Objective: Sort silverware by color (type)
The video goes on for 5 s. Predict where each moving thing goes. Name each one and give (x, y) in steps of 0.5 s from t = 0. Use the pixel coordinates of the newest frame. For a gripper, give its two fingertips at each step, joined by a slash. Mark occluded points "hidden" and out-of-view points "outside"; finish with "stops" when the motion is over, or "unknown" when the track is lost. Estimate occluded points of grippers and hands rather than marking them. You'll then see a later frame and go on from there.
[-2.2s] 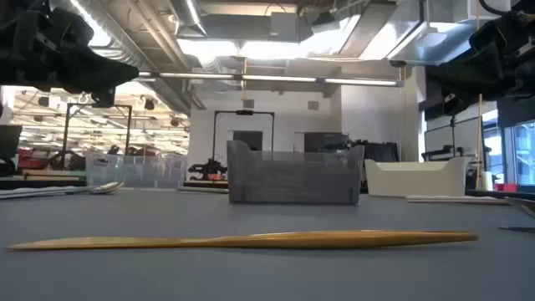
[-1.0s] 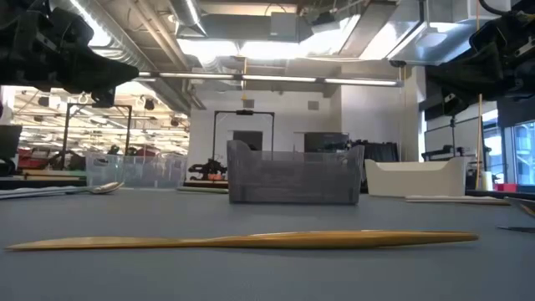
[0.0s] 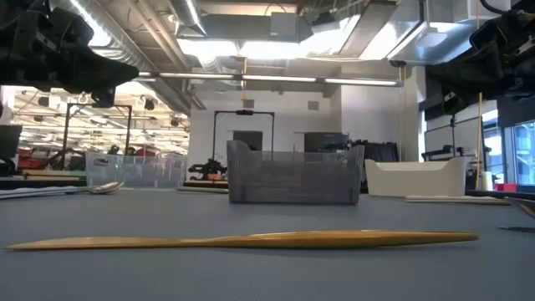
white-handled fork: (456, 199) (456, 199) (456, 199) (456, 199) (456, 199) (459, 197) (462, 194) (429, 132) (403, 107) (404, 121) (411, 147)
robot's left gripper: (137, 74)/(136, 73) (142, 76)/(142, 76) (139, 34)/(138, 33) (135, 21)/(135, 20) (133, 13)/(133, 13) (133, 14)/(133, 13) (133, 14)/(133, 13) (132, 12)/(132, 11) (131, 9)/(131, 9) stops
robot's right gripper: (431, 71)/(430, 72) (410, 62)/(410, 63) (413, 113)/(413, 113) (458, 166)/(457, 165) (466, 193)/(460, 189) (458, 206)/(455, 204) (453, 195)/(452, 194) (413, 136)/(413, 136) (387, 99)/(388, 99) (392, 118)/(393, 118) (404, 144)/(404, 144)

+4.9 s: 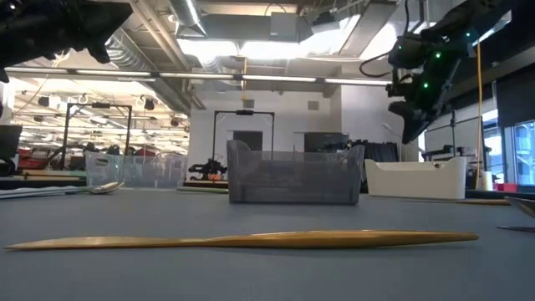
white-handled fork: (411, 145) (411, 162) (413, 171) hidden hidden hidden hidden hidden hidden hidden hidden
robot's left gripper: (131, 8)/(130, 7) (130, 6)/(130, 6) (130, 6)/(130, 6) (130, 6)/(129, 5) outside outside outside outside outside stops
robot's right gripper: (405, 142)/(406, 142) (404, 160)/(405, 160) (406, 167)/(409, 166) (395, 143)/(401, 142) (414, 124)/(412, 129) (469, 111)/(457, 120) outside outside outside outside outside

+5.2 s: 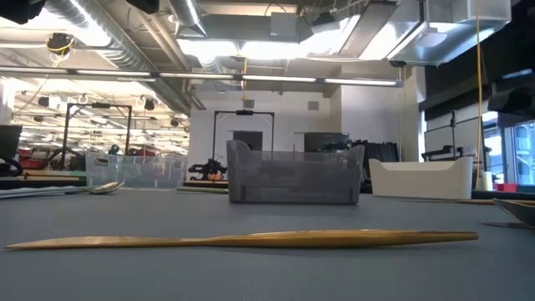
white-handled spoon: (522, 212) (520, 213) (517, 213) (498, 149) (470, 107) (430, 97) (413, 121) (411, 147) (416, 159) hidden hidden
robot's right gripper: outside outside outside outside (467, 99)/(467, 99) (422, 97)/(422, 97) (403, 119)/(403, 119) (407, 147)/(407, 147) (420, 164)/(420, 164) (415, 163)/(421, 161) (387, 123)/(394, 124)

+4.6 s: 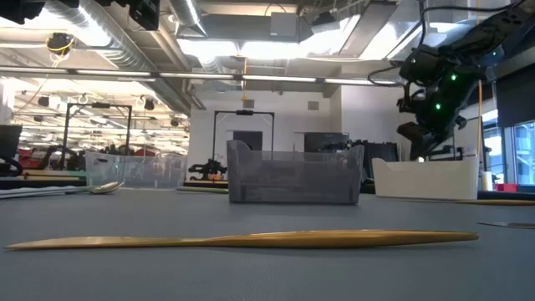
robot's left gripper: outside outside (223, 52)/(223, 52) (214, 98)/(217, 97) (154, 134)/(160, 131) (120, 149)/(128, 147) (108, 159)/(116, 158) (93, 161)/(101, 161) (57, 175)/(64, 178) (50, 182)/(58, 185) (41, 199)/(47, 202)
robot's right gripper: (411, 157)/(418, 155) (381, 117)/(387, 118) (352, 107)/(355, 109) (324, 109)/(326, 109) (319, 91)/(318, 91) (319, 92)/(318, 92) (321, 96)/(320, 96) stops

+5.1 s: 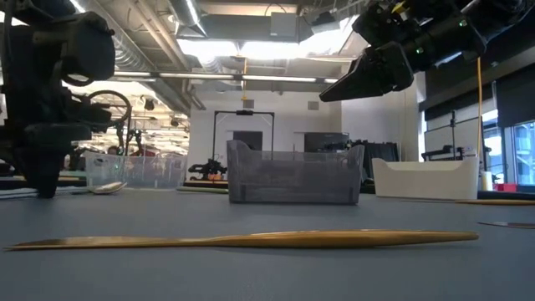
white-handled spoon: (61, 190) (76, 176) (162, 103) (237, 67) (284, 89) (276, 64) (276, 56) (276, 53) (277, 52) (287, 49) (325, 40)
robot's left gripper: (45, 200)/(48, 202) (68, 182)/(69, 183) (161, 108)/(162, 108) (241, 72)/(241, 71) (279, 105)/(280, 105) (273, 68)/(273, 68) (275, 52)/(276, 52) (278, 63)/(279, 62) (278, 62)/(279, 62) (276, 55)/(279, 52) (235, 44)/(236, 41)
robot's right gripper: (322, 99)/(320, 98) (322, 99)/(321, 99) (323, 100)/(321, 100) (318, 99)/(317, 102) (311, 109)/(309, 110) (300, 86)/(297, 89) (291, 56)/(284, 67) (286, 15)/(278, 27) (280, 31)/(280, 31) (288, 26)/(288, 26) (324, 30)/(324, 30)

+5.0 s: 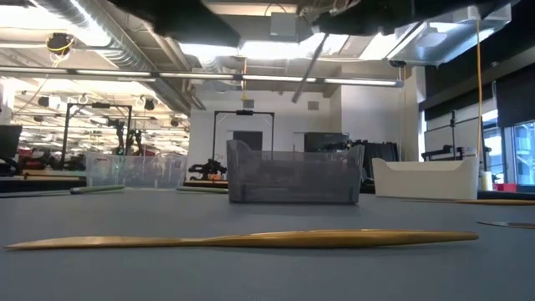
white-handled spoon: (323, 40) (353, 39) (382, 61) (404, 104) (419, 136) (420, 148) hidden hidden hidden hidden hidden
robot's left gripper: (238, 43)/(239, 40) (211, 56)/(211, 54) (210, 58)/(210, 57) (210, 59)/(210, 57) (209, 60)/(209, 58) (209, 60)/(209, 58) (209, 60)/(209, 58) (207, 64)/(207, 60) (189, 94)/(191, 93) (137, 141)/(144, 143) (100, 173)/(109, 176)
robot's right gripper: (322, 29)/(322, 29) (351, 35)/(351, 35) (378, 61)/(378, 61) (397, 101)/(397, 101) (411, 137)/(411, 136) (414, 152)/(415, 151) (403, 137)/(408, 135) (346, 87)/(348, 89) (341, 62)/(337, 66) stops

